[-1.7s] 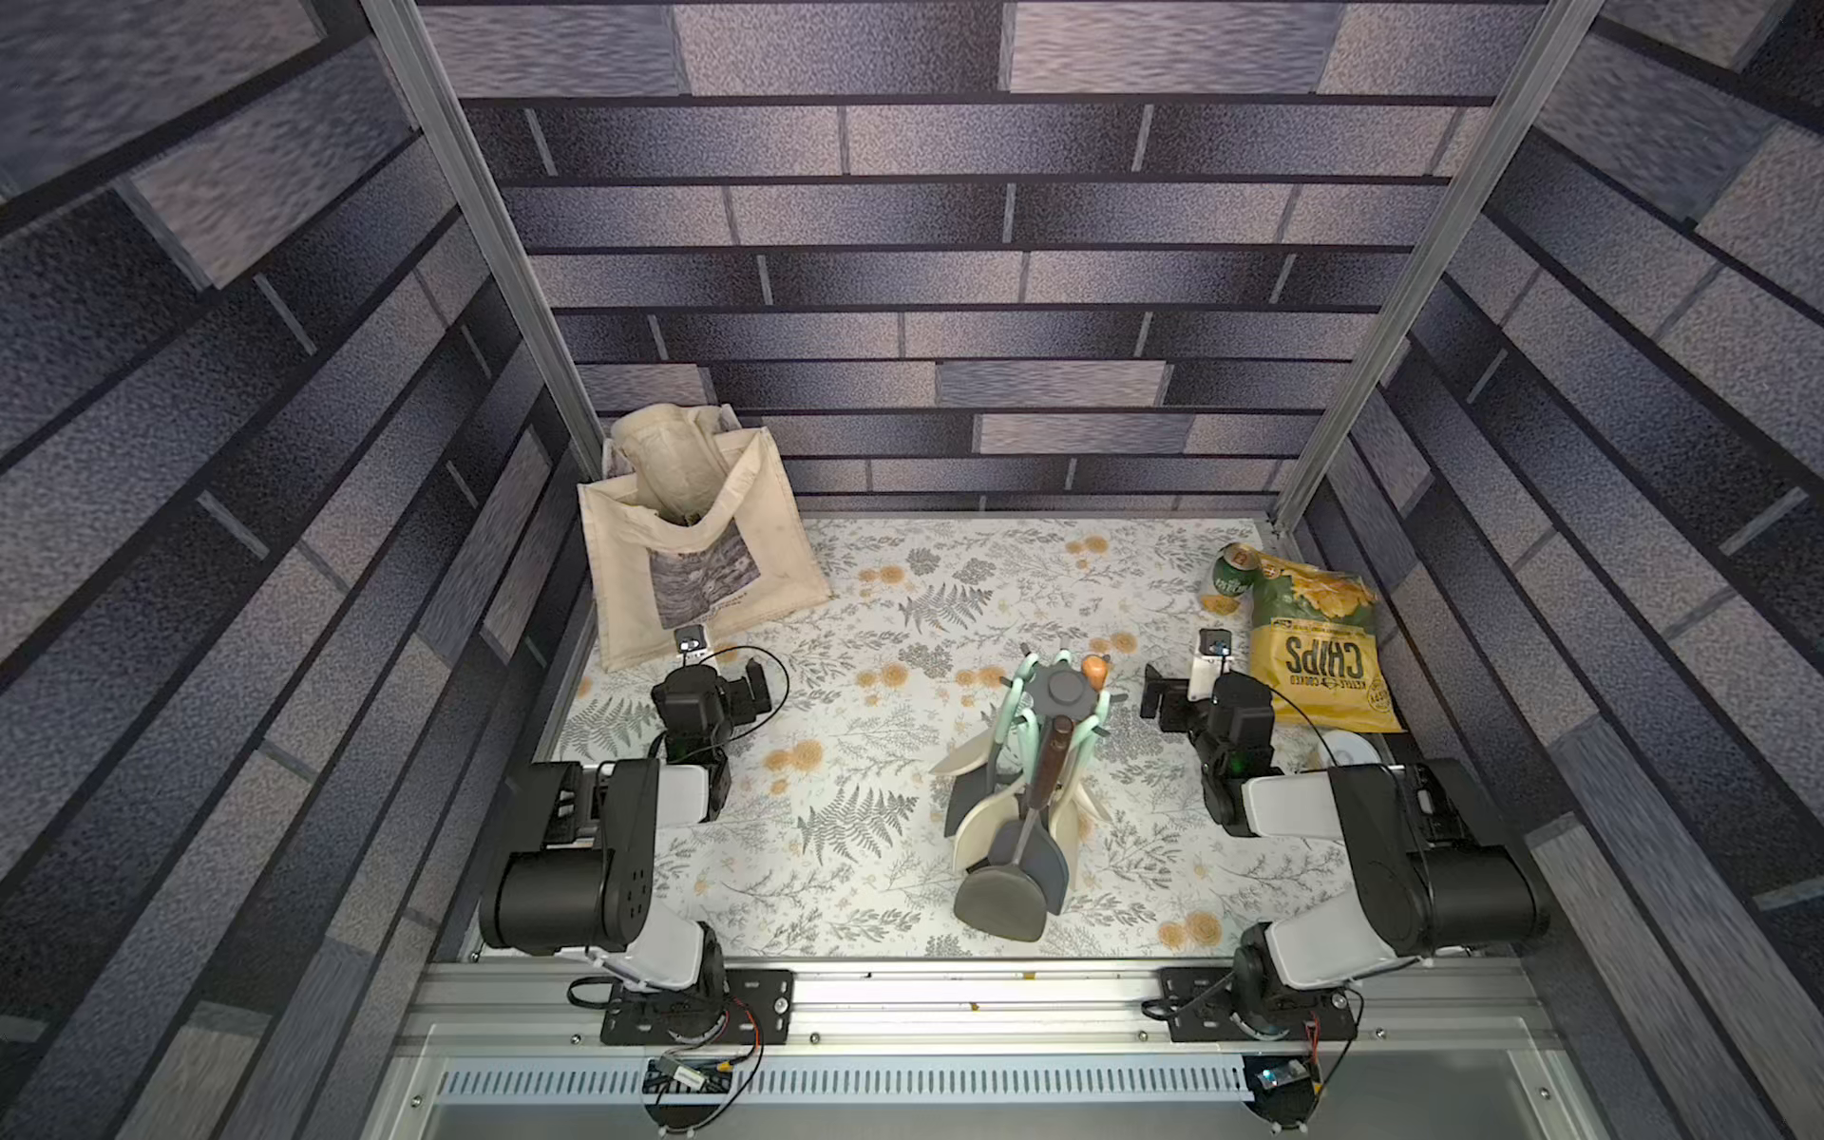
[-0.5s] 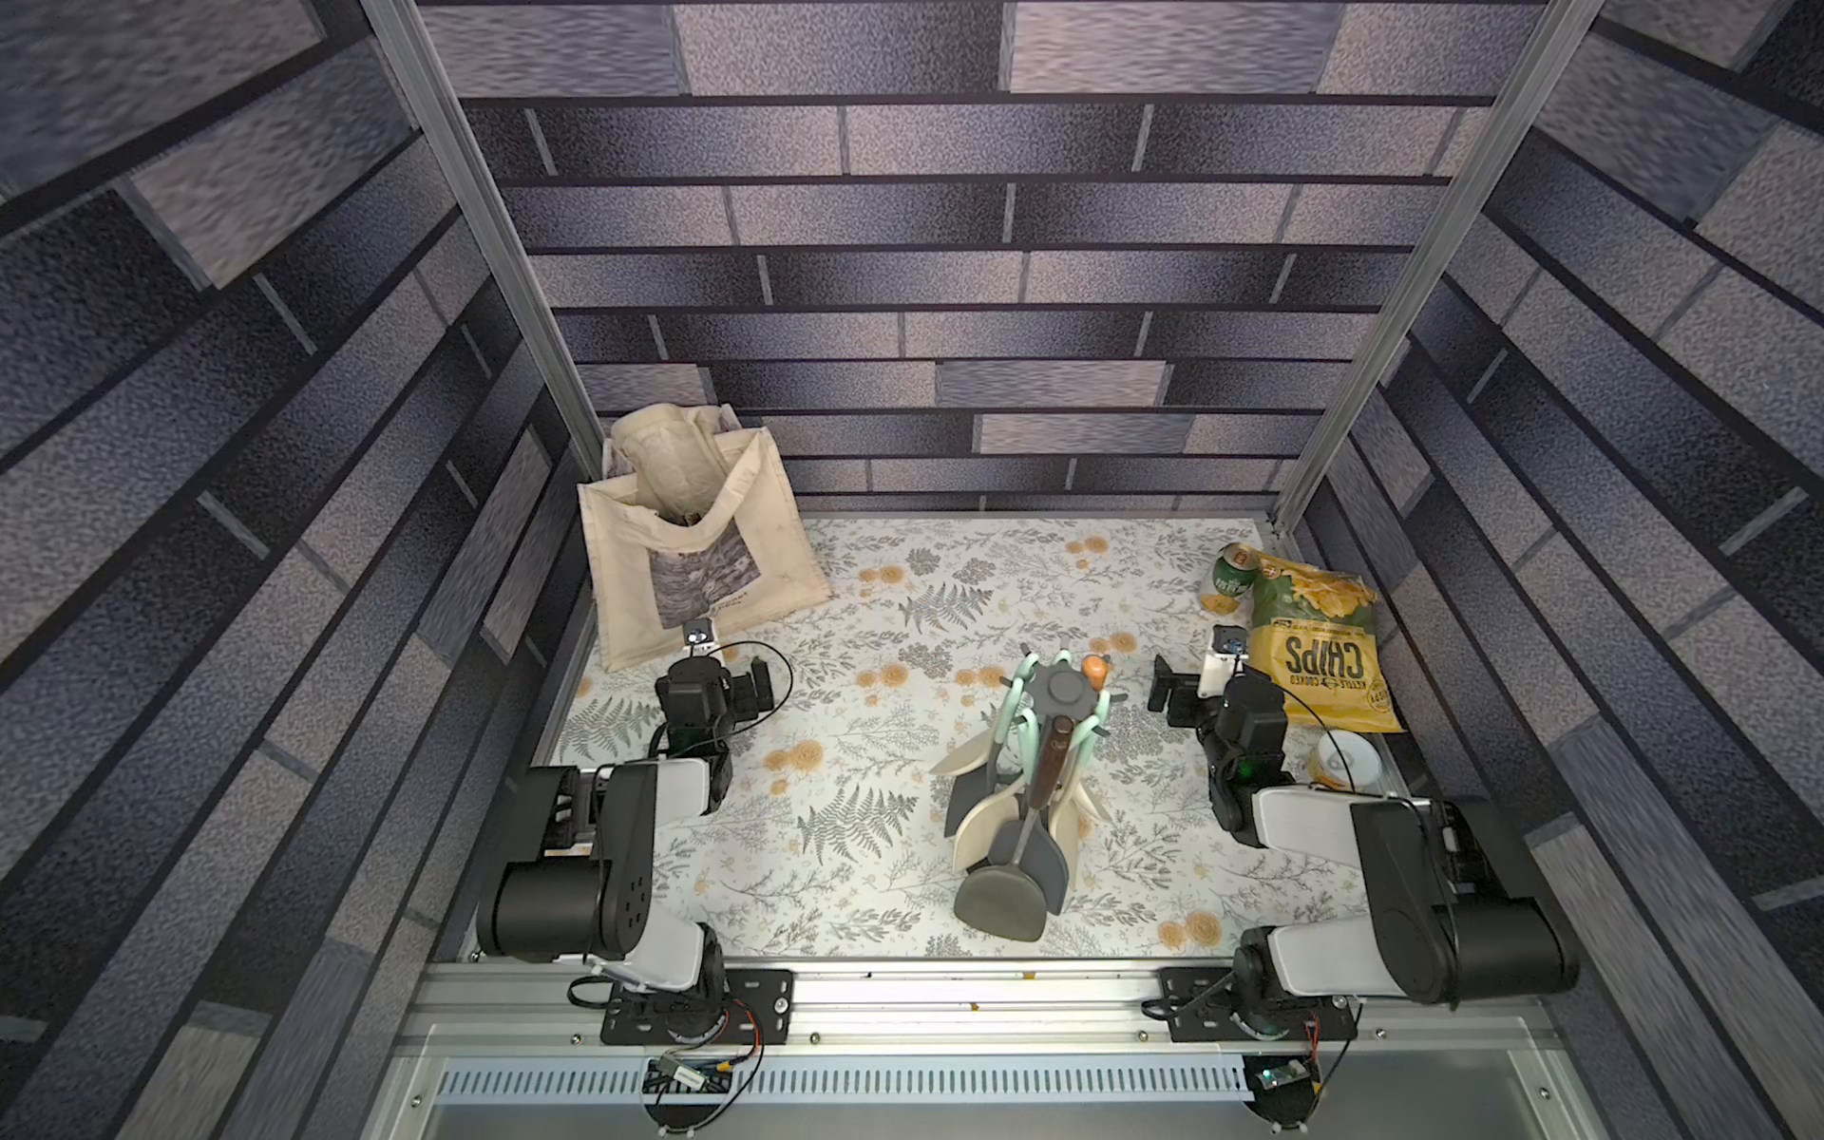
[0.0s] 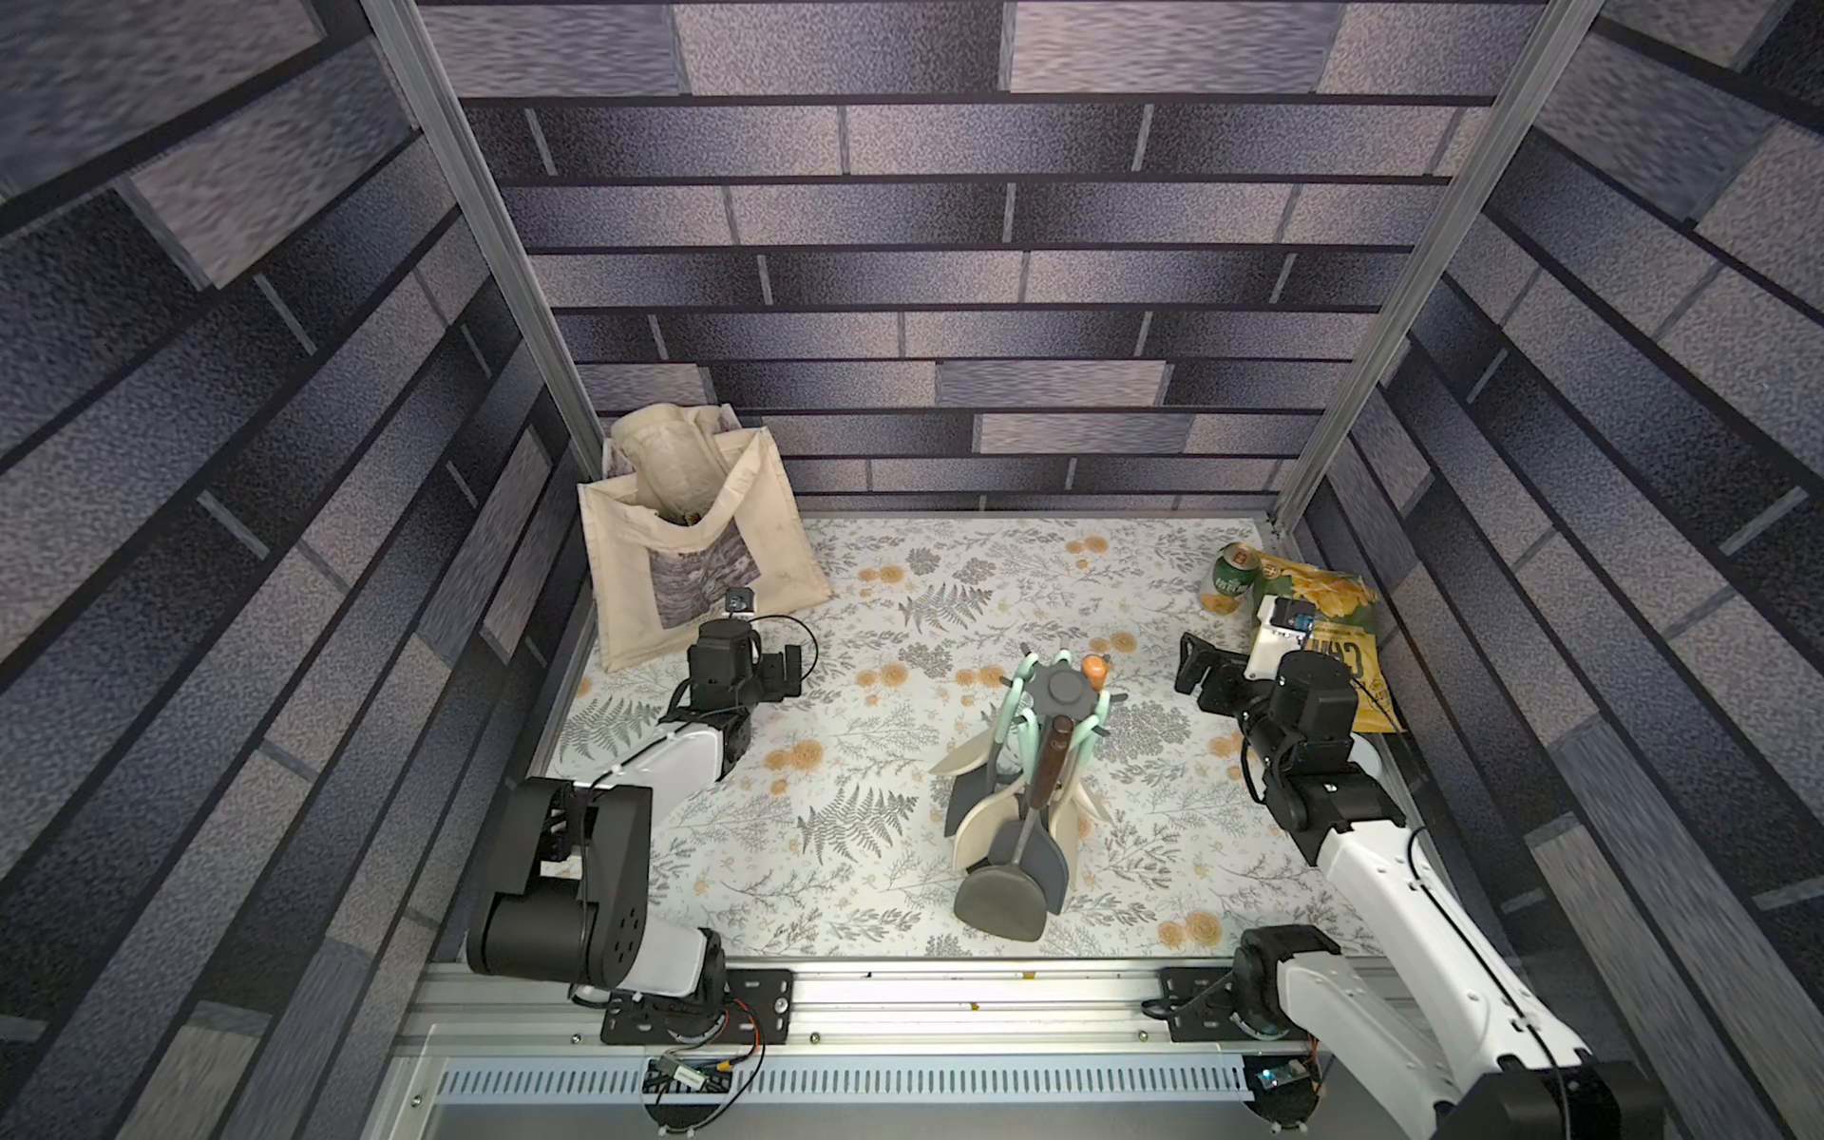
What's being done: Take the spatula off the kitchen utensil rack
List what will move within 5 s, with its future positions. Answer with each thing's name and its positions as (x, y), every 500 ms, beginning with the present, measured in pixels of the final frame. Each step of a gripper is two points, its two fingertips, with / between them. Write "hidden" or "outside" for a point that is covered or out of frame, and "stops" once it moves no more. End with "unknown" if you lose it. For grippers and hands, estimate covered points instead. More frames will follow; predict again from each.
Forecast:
robot's left gripper: (722, 650)/(789, 650) (756, 611)/(822, 618) (797, 598)/(862, 621) (826, 589)/(887, 622) (858, 606)/(916, 646) (860, 592)/(918, 634) (874, 601)/(928, 645) (891, 608)/(940, 654) (902, 654)/(941, 691) (951, 692)/(977, 732) (968, 696)/(991, 734)
robot's right gripper: (1187, 635)/(1256, 650) (1175, 674)/(1234, 681) (1170, 680)/(1212, 664) (1150, 744)/(1170, 706) (1139, 724)/(1149, 697) (1092, 727)/(1101, 699) (1071, 732)/(1079, 705) stops

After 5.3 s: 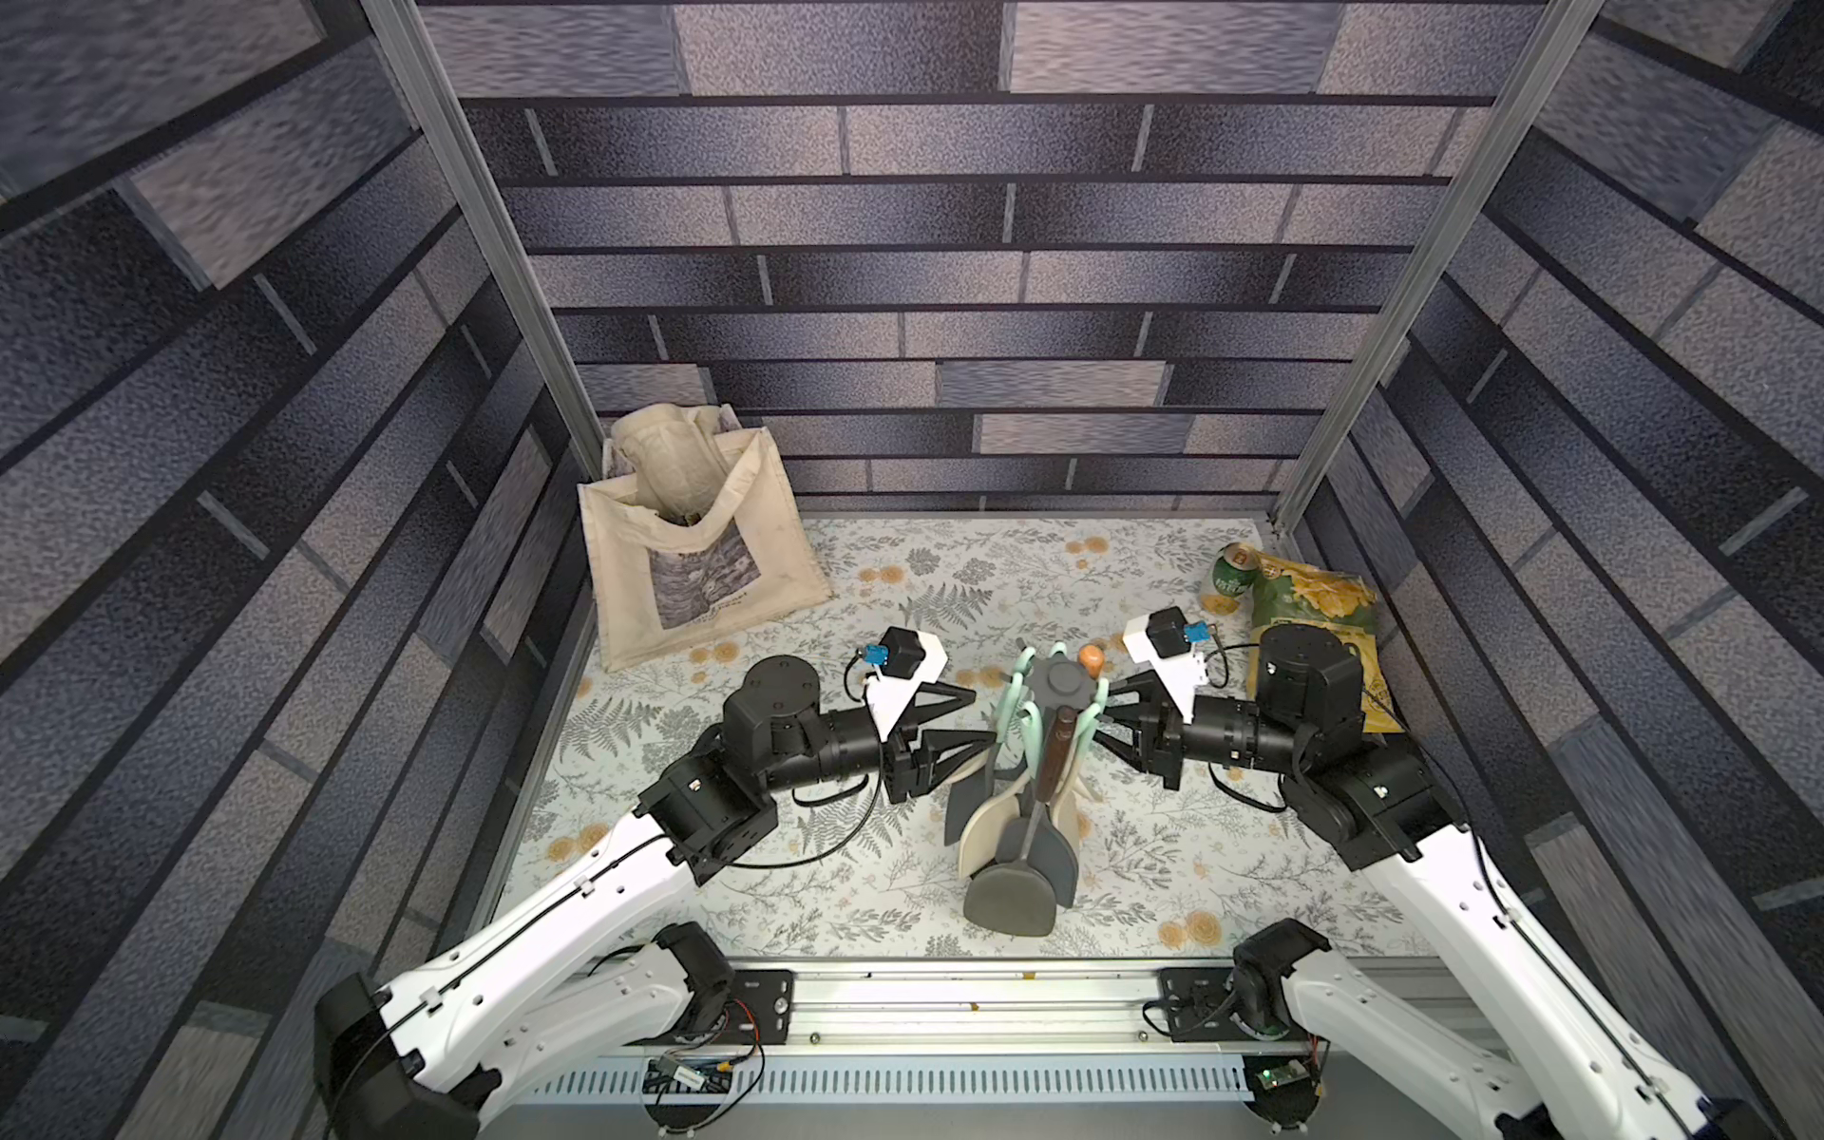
grey spatula with mint handle: (983, 764) (983, 764) (984, 764) (985, 767) (982, 774) (973, 763) (932, 744) (896, 746) (836, 733) (769, 715) (712, 705)
robot's left gripper: (977, 701)/(996, 741) (991, 708)/(1008, 746) (1003, 710)/(1016, 743) (1007, 722)/(1014, 742) (1007, 728)/(1011, 739) (991, 711)/(996, 722) (952, 694)/(959, 704) (910, 688)/(918, 697) (851, 680)/(861, 686) (792, 641)/(803, 644) (714, 612)/(725, 612)

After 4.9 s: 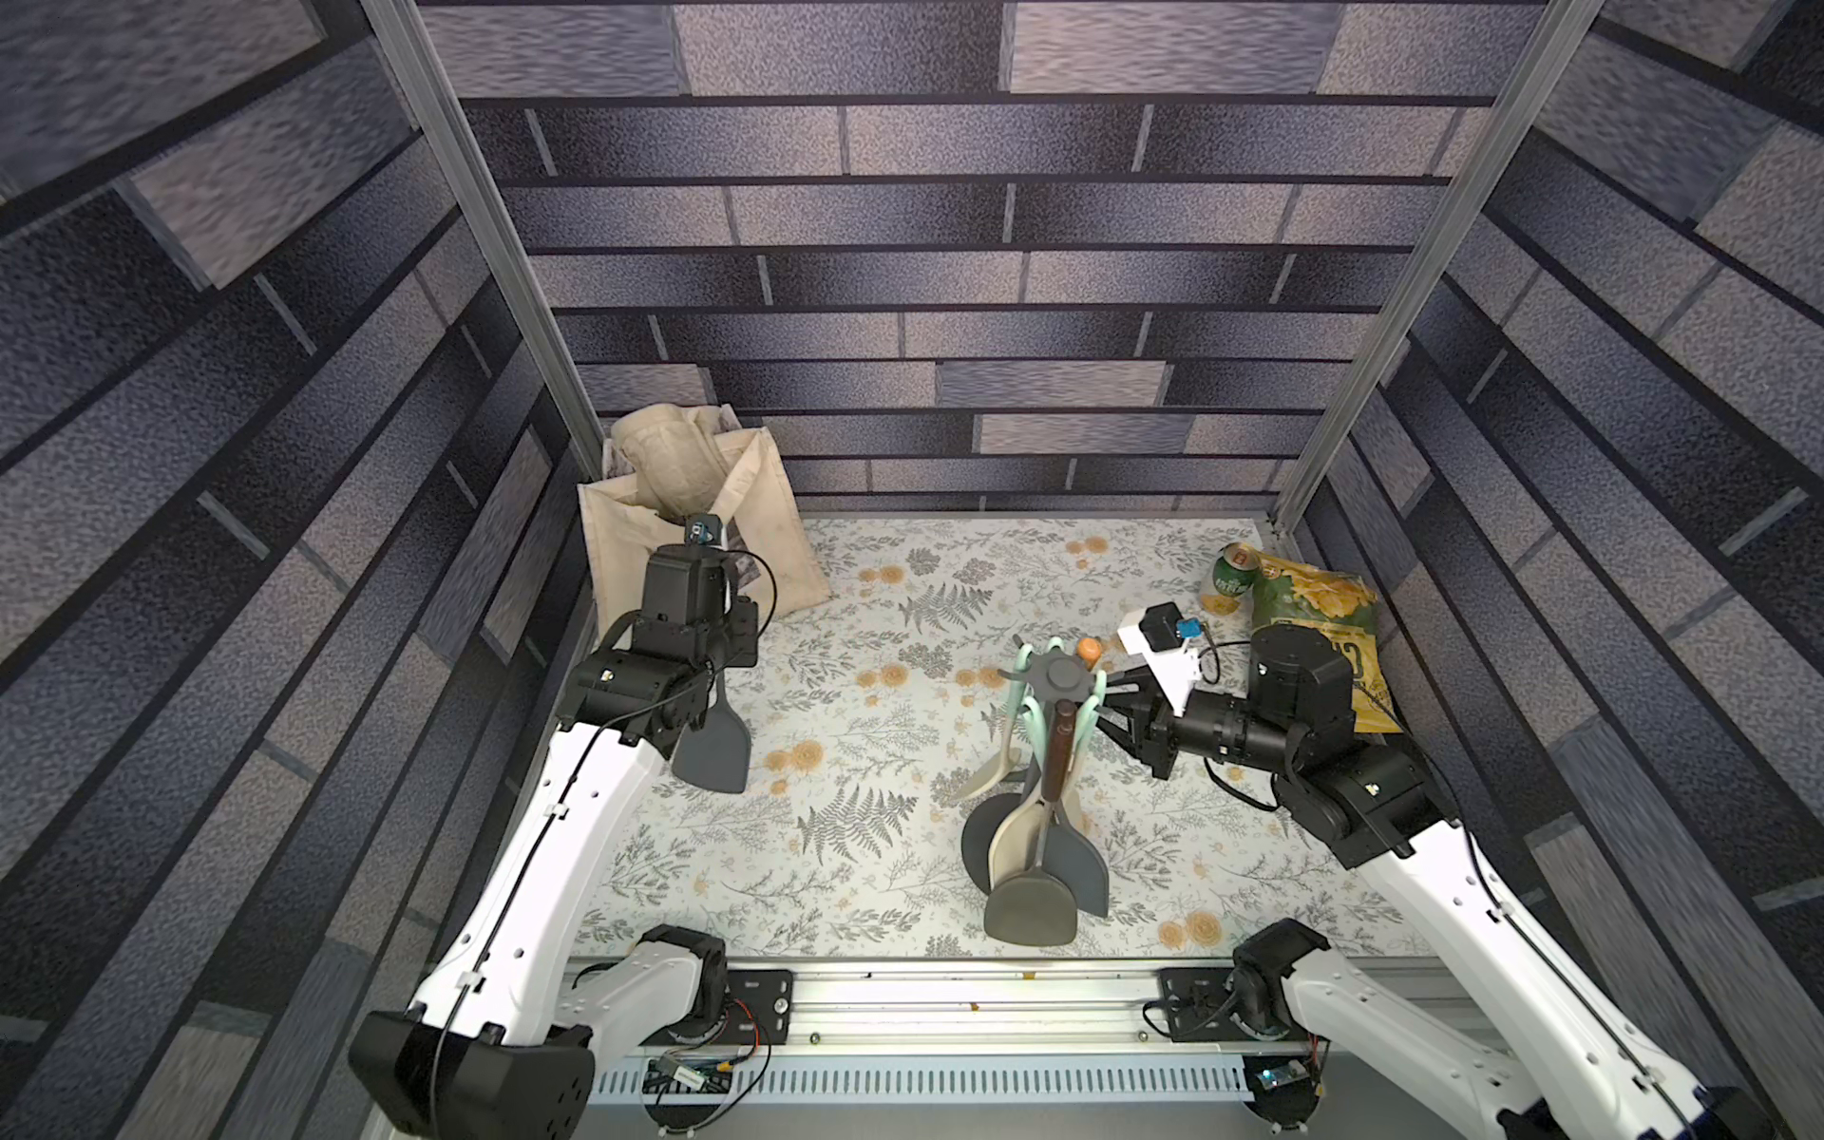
grey spatula with mint handle: (715, 701) (699, 721) (695, 738) (704, 742) (711, 746) stops
robot's left gripper: (717, 610)/(729, 610) (706, 634)/(717, 635) (707, 644)/(717, 645) (714, 654)/(724, 655) (722, 675)/(731, 676) (724, 690)/(732, 692) (715, 688)/(749, 691) (807, 630)/(845, 641) (851, 612)/(881, 635) (862, 614)/(890, 640) (875, 618)/(903, 645)
robot's right gripper: (1070, 703)/(1077, 690) (1070, 693)/(1078, 681) (1068, 689)/(1075, 677) (1071, 690)/(1079, 677) (1078, 701)/(1093, 680) (1087, 705)/(1104, 682) (1091, 716)/(1112, 687) (1105, 753)/(1123, 716) (1087, 743)/(1098, 713) (1080, 741)/(1088, 711) (1073, 736)/(1079, 709)

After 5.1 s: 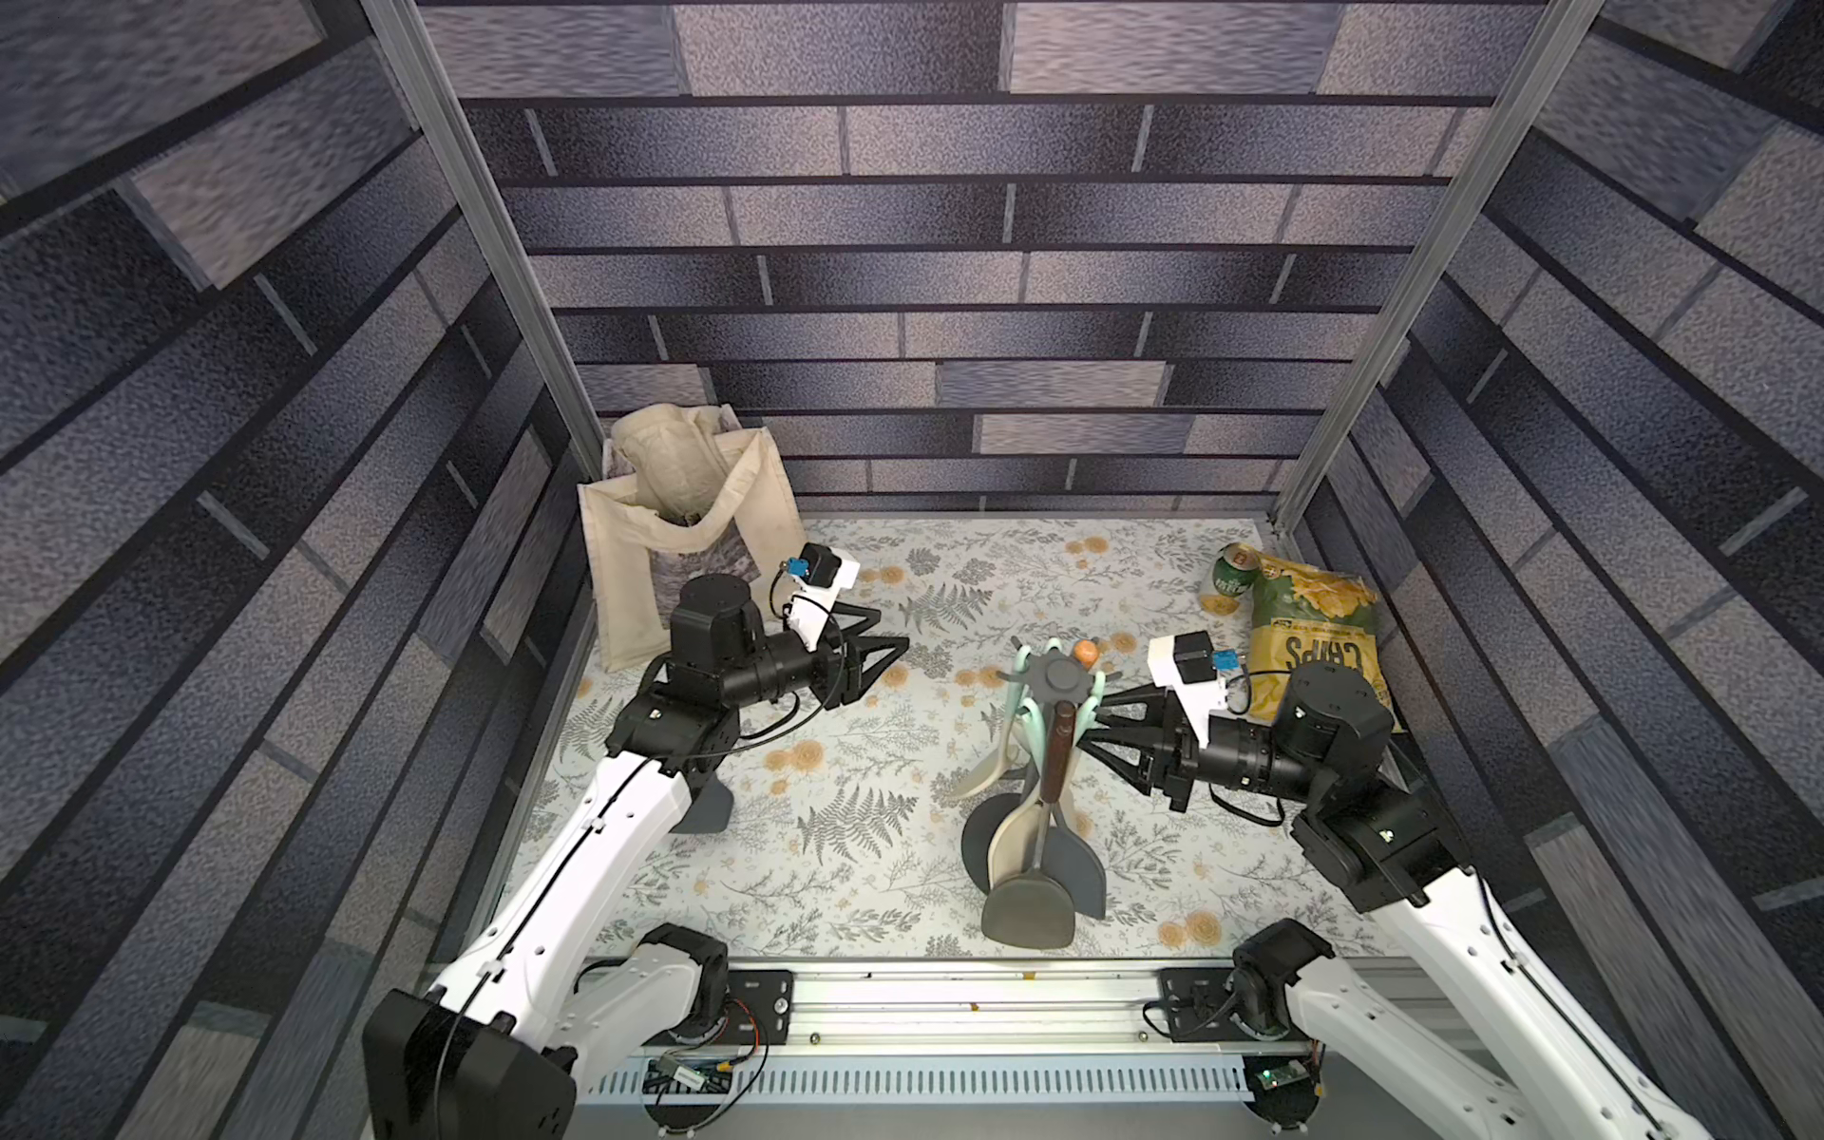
cream spatula with mint handle: (995, 741) (995, 741) (995, 744) (997, 746) (998, 747) (998, 747) (997, 746) (994, 743) (987, 740) (965, 728) (948, 711)
robot's left gripper: (880, 617)/(907, 644) (903, 626)/(928, 655) (924, 648)/(945, 692) (959, 671)/(971, 722) (994, 672)/(1005, 719) (1019, 676)/(1026, 718) (1031, 690)/(1035, 719) (1035, 706)/(1037, 719) (1027, 701)/(1031, 715) (1012, 687)/(1016, 697) (997, 658)/(1003, 668)

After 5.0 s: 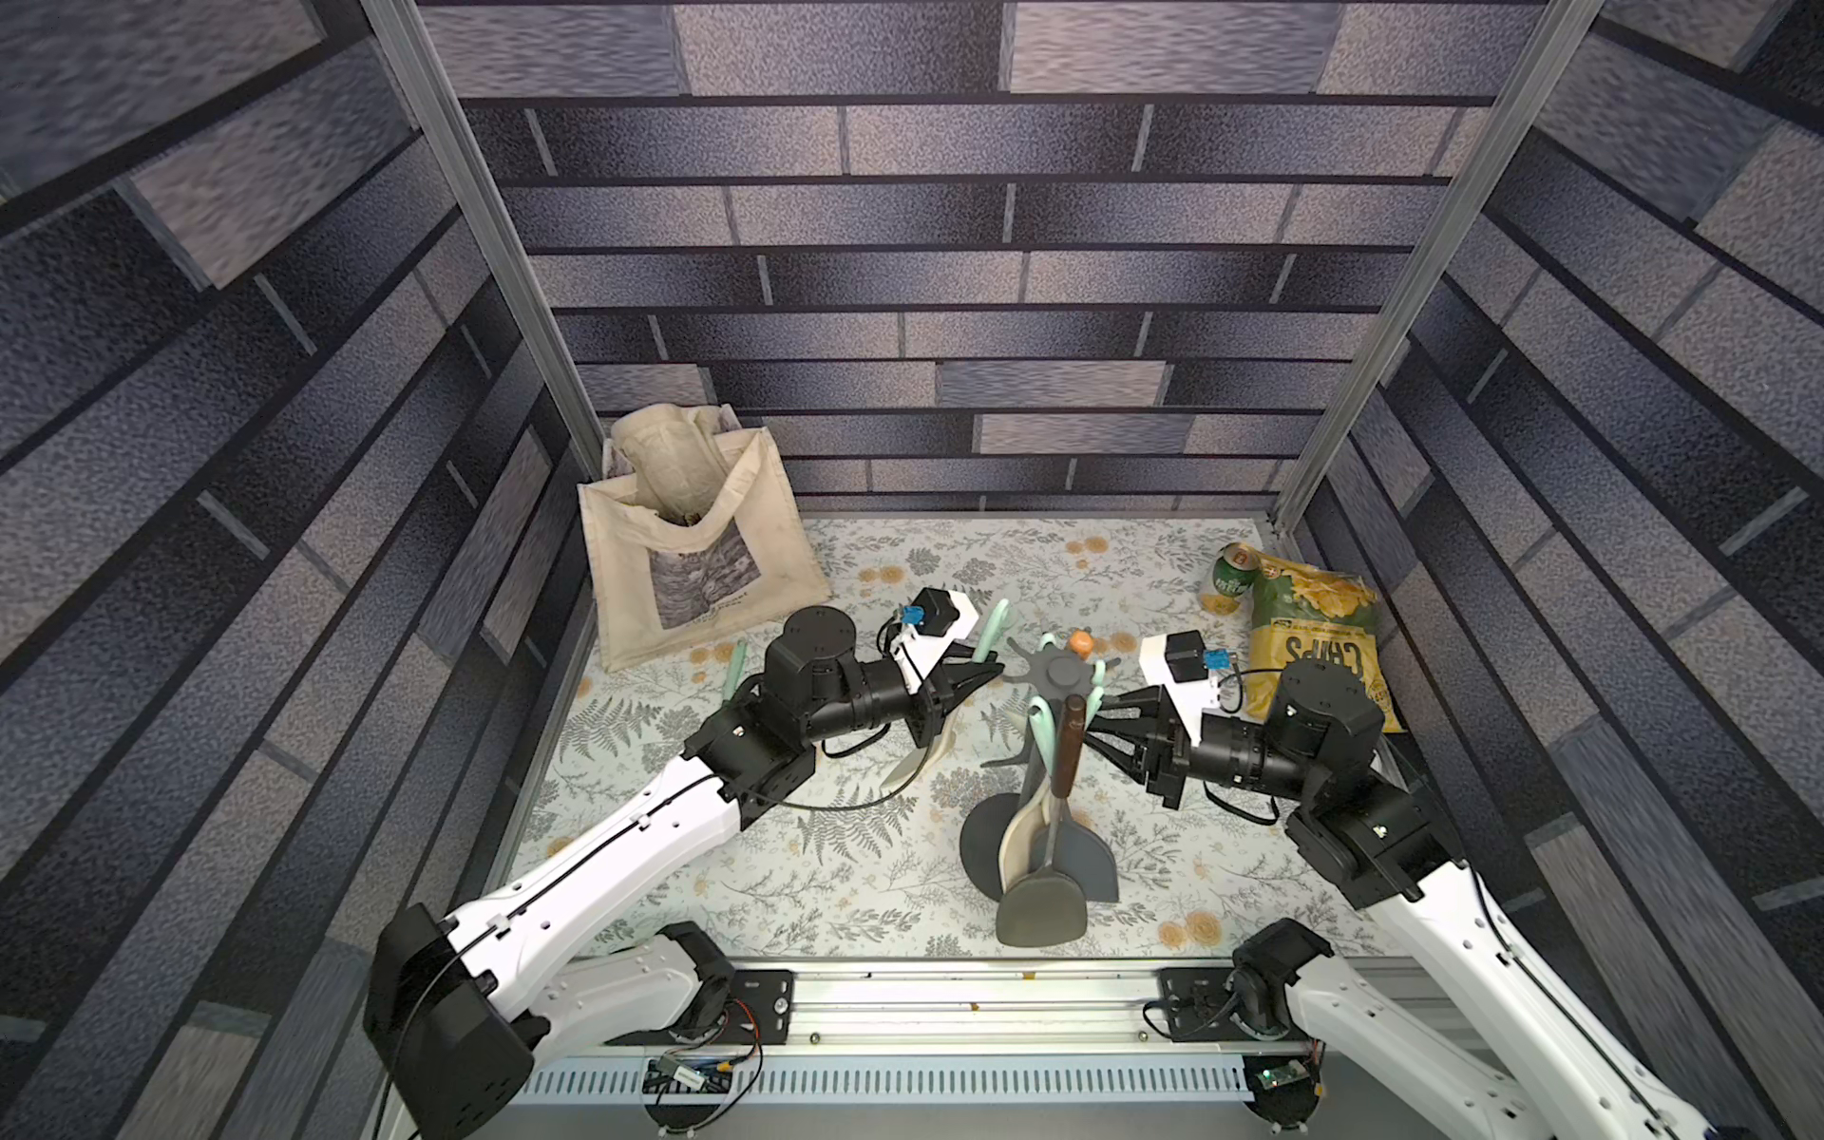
cream spatula with mint handle: (949, 712) (935, 696) (895, 682) (849, 670) (821, 695) (809, 710) (797, 724) (792, 730) (799, 736) stops
metal turner with brown handle: (1052, 838) (1072, 838) (1077, 837) (1094, 832) stops
robot's left gripper: (998, 660)/(1003, 669) (981, 647)/(988, 655) (930, 617)/(937, 622) (866, 596)/(874, 597) (836, 619)/(845, 619) (820, 635)/(829, 635) (809, 661)/(817, 661) (803, 670)/(811, 671) (794, 680)/(806, 681) (791, 678)/(820, 680) (830, 638)/(867, 642)
robot's right gripper: (1070, 724)/(1073, 712) (1070, 722)/(1073, 710) (1069, 721)/(1073, 709) (1068, 718)/(1072, 706) (1073, 719)/(1077, 708) (1081, 724)/(1085, 713) (1082, 722)/(1086, 712) (1082, 724)/(1087, 713) (1078, 722)/(1083, 712) (1081, 717)/(1090, 701) (1114, 719)/(1138, 690)

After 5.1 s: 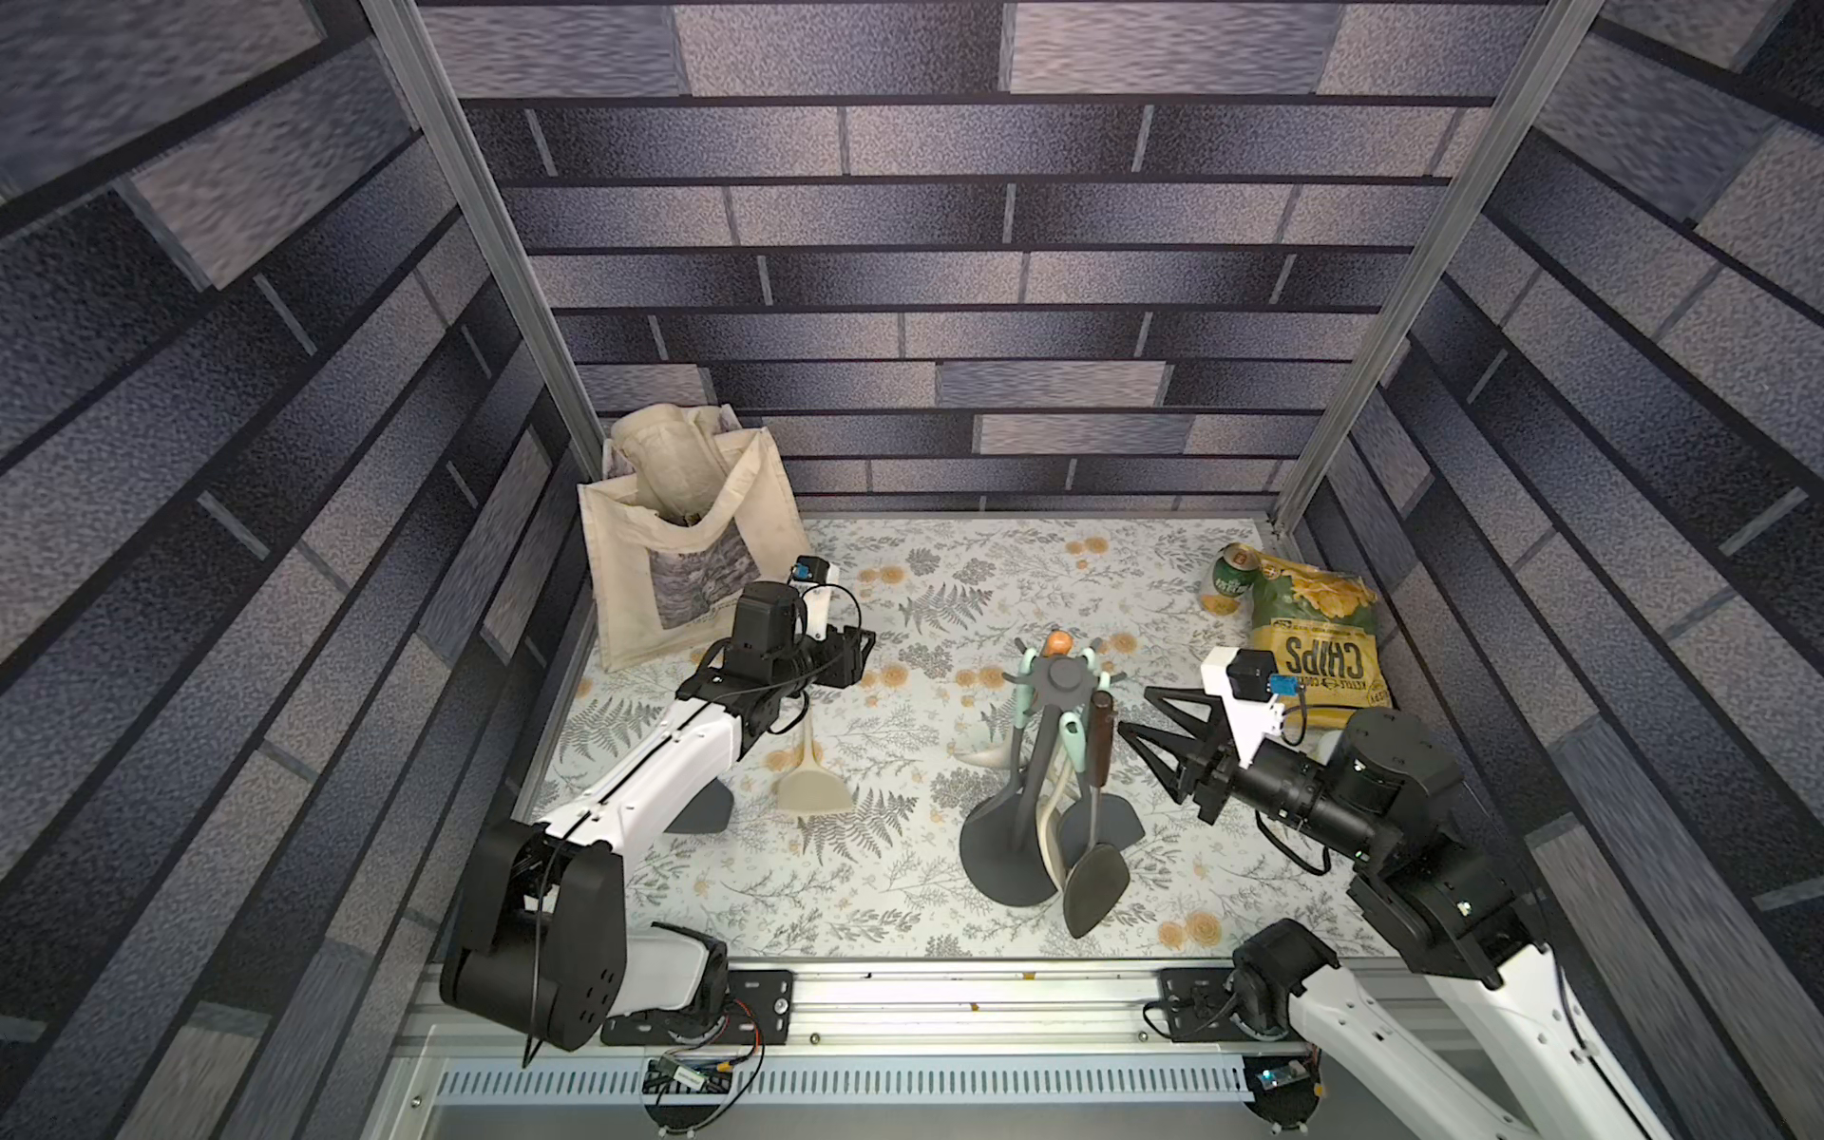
robot's left gripper: (839, 634)/(875, 639) (913, 627)/(939, 647) (938, 623)/(962, 652) (951, 639)/(974, 669) (956, 640)/(979, 670) (957, 638)/(980, 669) (956, 636)/(981, 667) (951, 636)/(975, 673) (966, 679)/(982, 721) (999, 699)/(1016, 740) (998, 685)/(1020, 723)
robot's right gripper: (1118, 724)/(1142, 694) (1116, 766)/(1129, 732) (1115, 764)/(1124, 728) (1107, 746)/(1114, 713) (1111, 745)/(1117, 713) (1095, 740)/(1100, 712) stops

